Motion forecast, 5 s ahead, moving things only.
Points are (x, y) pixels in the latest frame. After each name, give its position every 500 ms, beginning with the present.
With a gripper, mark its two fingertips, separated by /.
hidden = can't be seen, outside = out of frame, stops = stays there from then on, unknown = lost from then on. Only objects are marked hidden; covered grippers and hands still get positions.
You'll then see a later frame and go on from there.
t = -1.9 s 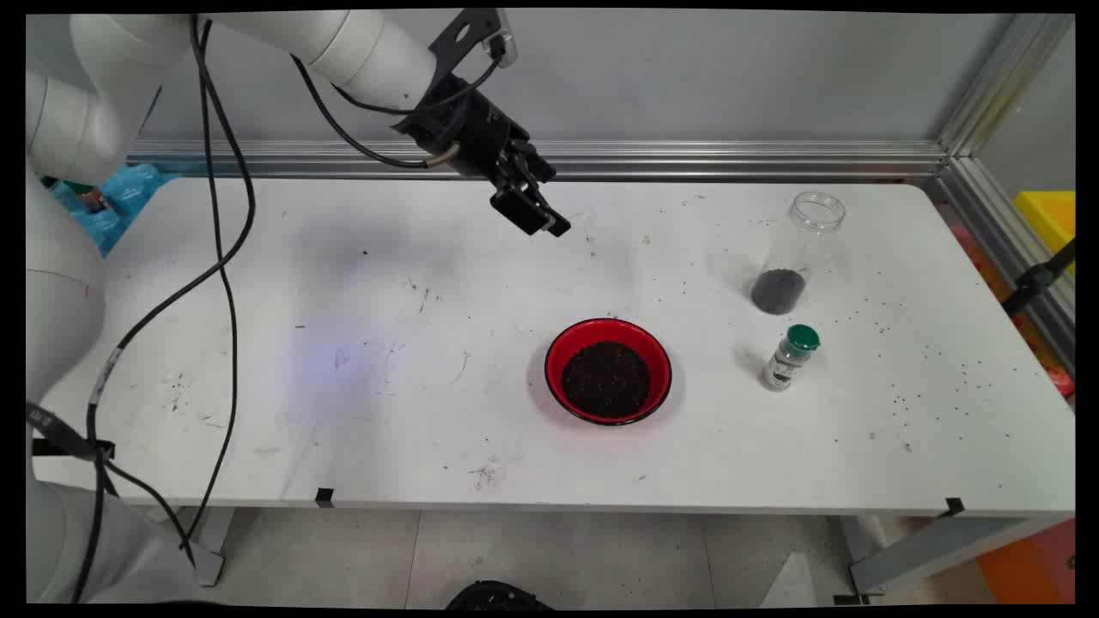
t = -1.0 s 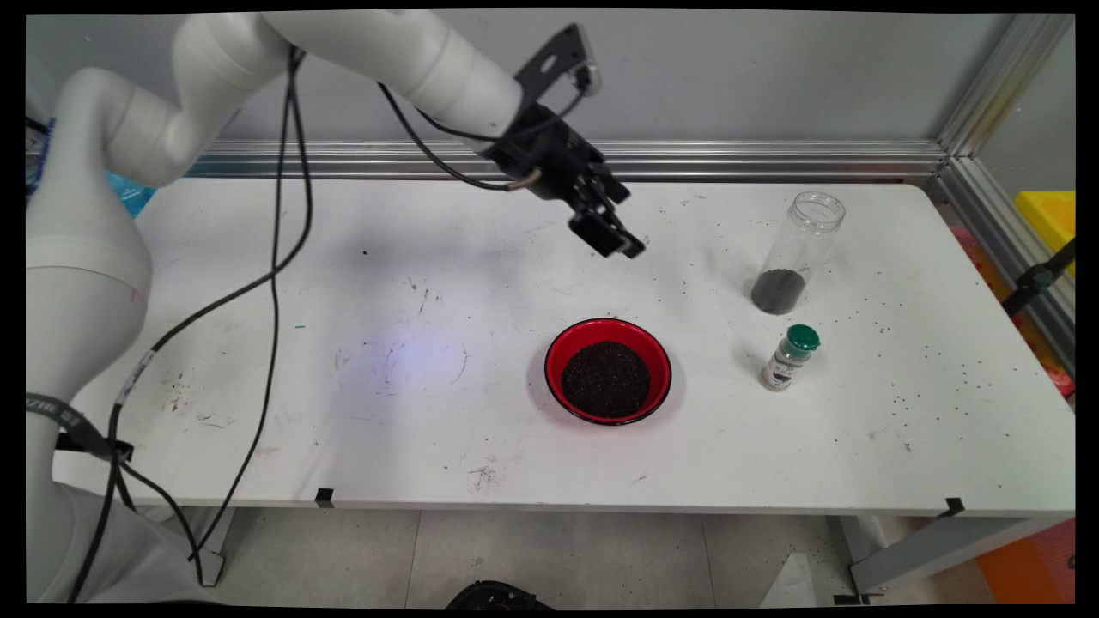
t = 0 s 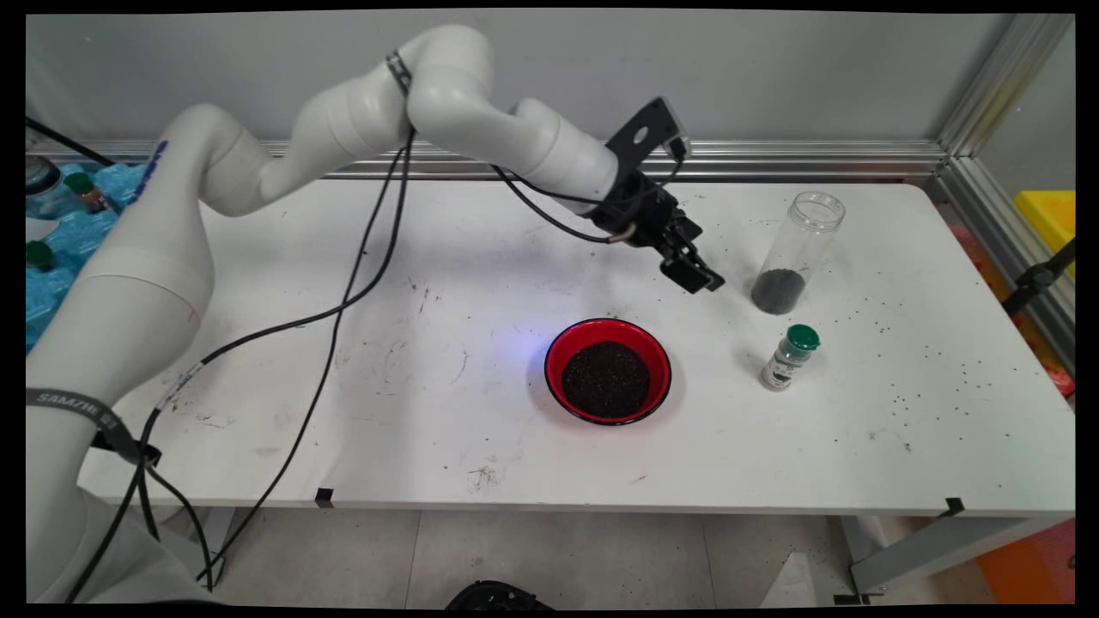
clear plastic jar: (797, 254) (797, 254) (797, 254) (797, 254) (797, 254) (797, 254) (798, 252) (799, 251) (799, 249) (801, 235) (792, 214)
black two-finger gripper: (718, 283)/(699, 232) (740, 287)/(719, 239) (757, 290)/(735, 244) (772, 294)/(752, 248) (786, 299)/(769, 253) (797, 299)/(782, 254) (800, 296)/(785, 258) (804, 293)/(788, 261) (804, 292)/(788, 261) (808, 278)/(792, 247) (798, 259)/(783, 228)

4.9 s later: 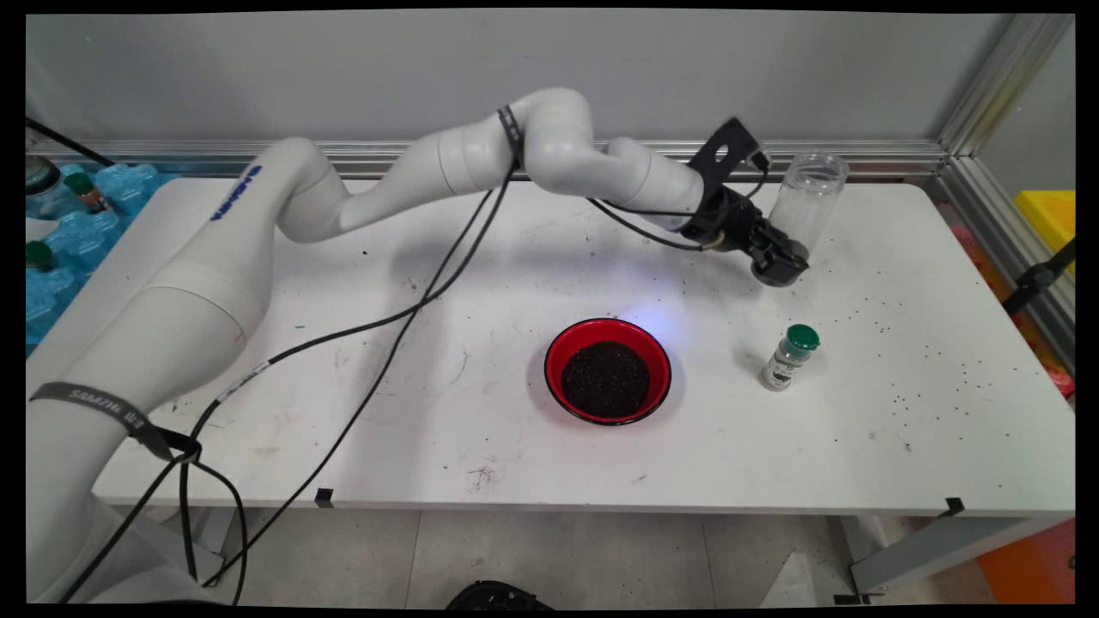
clear plastic jar: (797, 220) (778, 197) (749, 182) (712, 176) (682, 189) (656, 204) (641, 219) (631, 234) (634, 243) (640, 247) (645, 247)
black two-finger gripper: (804, 264)/(788, 233) (782, 246)/(768, 212) (745, 233)/(737, 197) (699, 229)/(703, 188) (655, 236)/(678, 188) (617, 243)/(658, 187) (600, 242)/(656, 188) (595, 237)/(660, 194) (608, 228)/(672, 204) (623, 218)/(683, 207) (640, 206)/(694, 207)

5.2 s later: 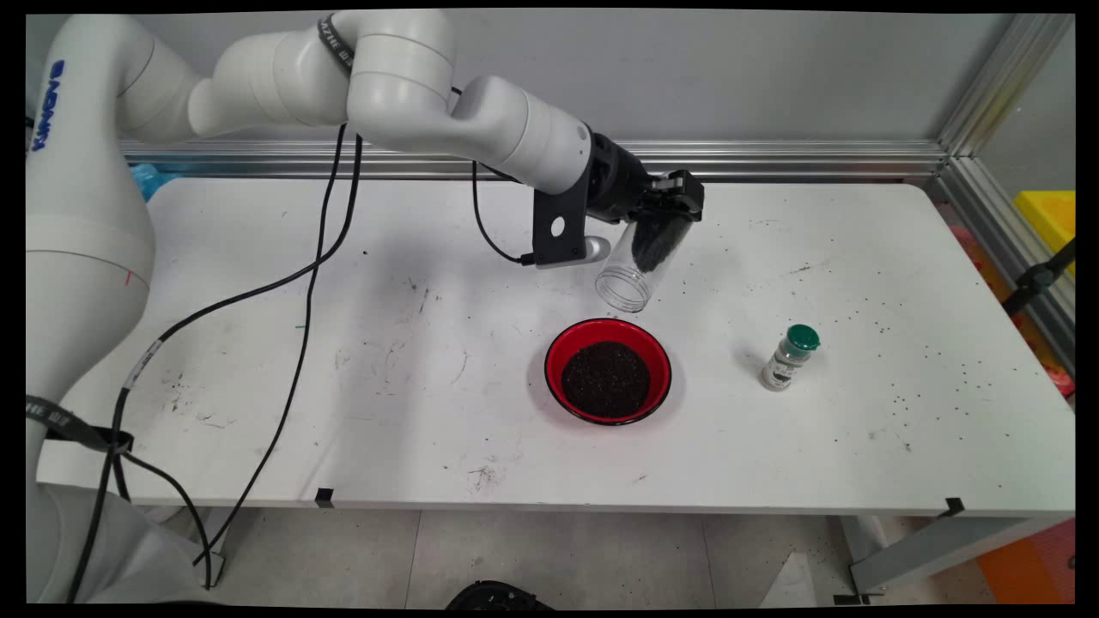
clear plastic jar: (647, 247) (651, 247) (653, 240) (653, 233) (654, 230) (656, 230) (658, 230) (661, 228) (663, 223) stops
black two-finger gripper: (647, 201)/(699, 208) (659, 191)/(707, 208) (663, 182)/(706, 204) (665, 173)/(704, 196) (668, 168)/(706, 192) (673, 168)/(709, 194) (677, 168)/(713, 196) (682, 166)/(716, 196) (687, 161)/(721, 192) (691, 159)/(723, 191) (694, 156)/(725, 190)

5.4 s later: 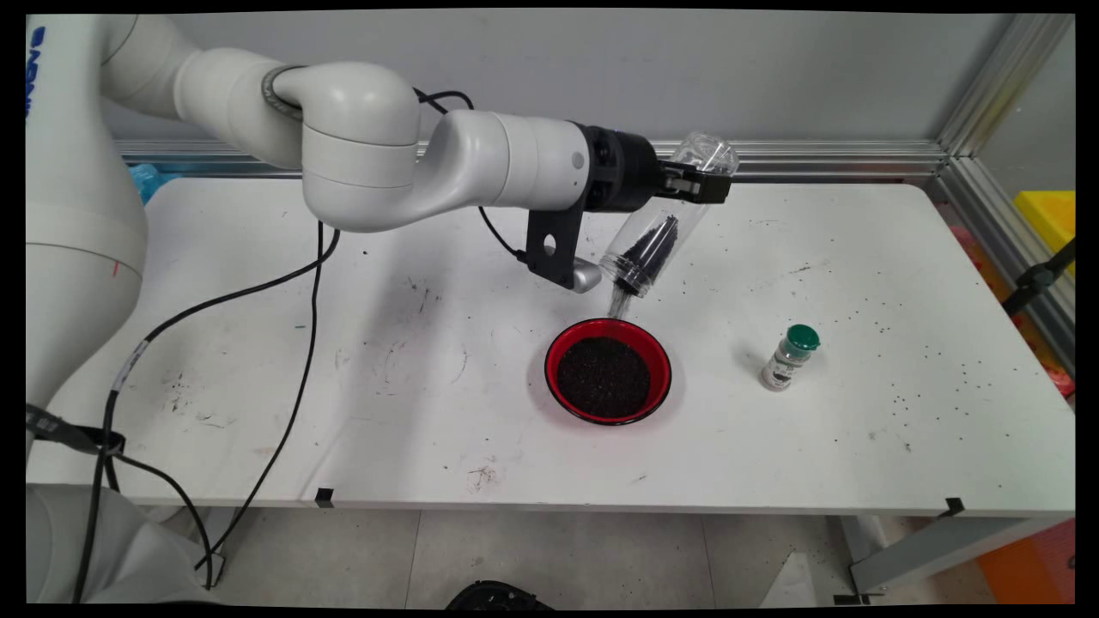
black two-finger gripper: (697, 154)/(726, 189) (701, 153)/(730, 187) (705, 151)/(733, 186) (708, 151)/(735, 184) (710, 150)/(738, 183) (712, 149)/(740, 182) (713, 149)/(740, 182) (708, 151)/(739, 184) (695, 153)/(730, 180) (681, 156)/(720, 175) (663, 165)/(714, 170)

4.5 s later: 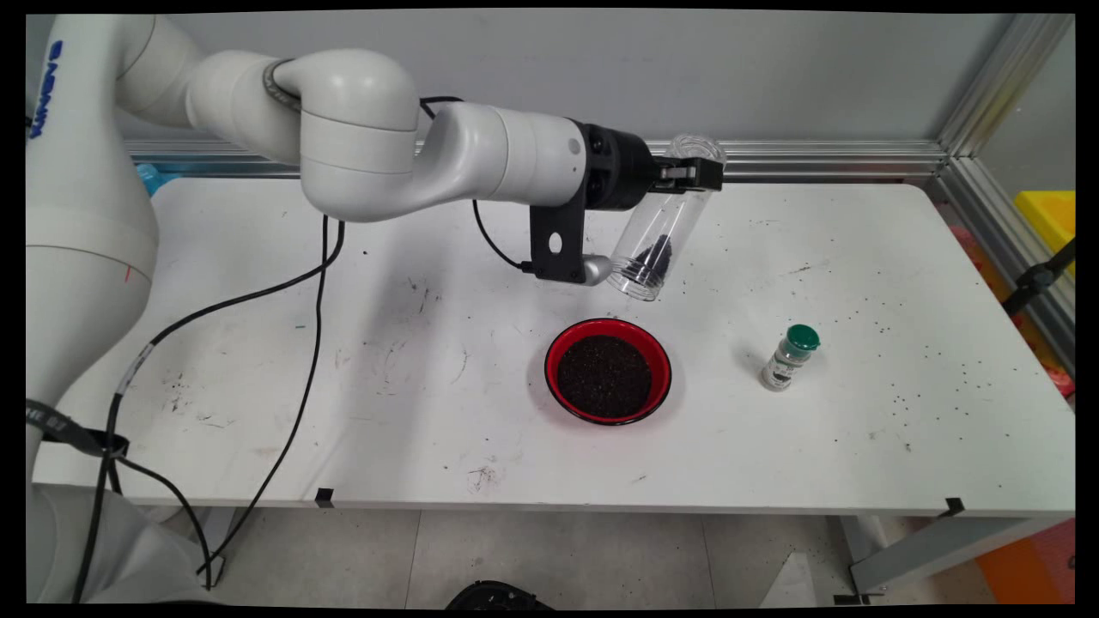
clear plastic jar: (665, 220) (661, 222) (661, 223) (662, 222) (666, 218) (677, 214) (700, 209) (723, 203) (739, 200) (755, 196) (768, 196)
black two-finger gripper: (680, 156)/(720, 175) (662, 165)/(714, 170) (649, 175)/(708, 166) (639, 188)/(699, 164) (635, 202)/(696, 163) (642, 217)/(696, 167) (660, 231)/(701, 175) (679, 245)/(707, 183) (700, 249)/(718, 190) (722, 253)/(729, 197) (742, 258)/(739, 205)

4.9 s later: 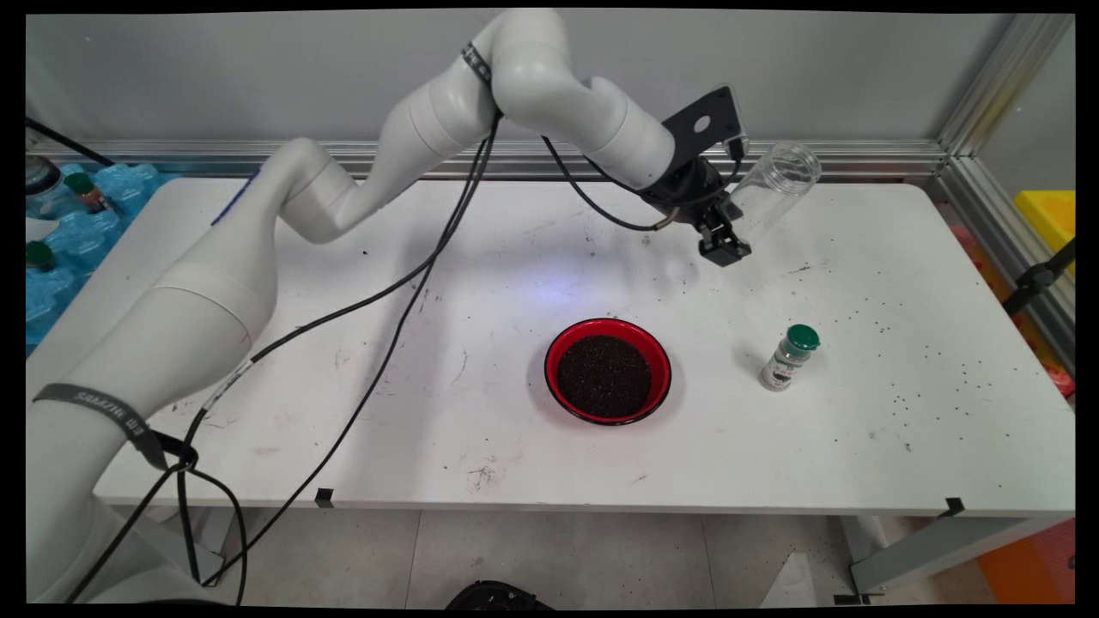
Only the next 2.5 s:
clear plastic jar: (766, 194) (775, 203) (784, 212) (785, 222) (785, 233) (785, 242)
black two-finger gripper: (738, 256)/(737, 203) (751, 264)/(747, 213) (764, 272)/(758, 223) (767, 282)/(760, 233) (768, 292)/(761, 243) (769, 300)/(762, 251)

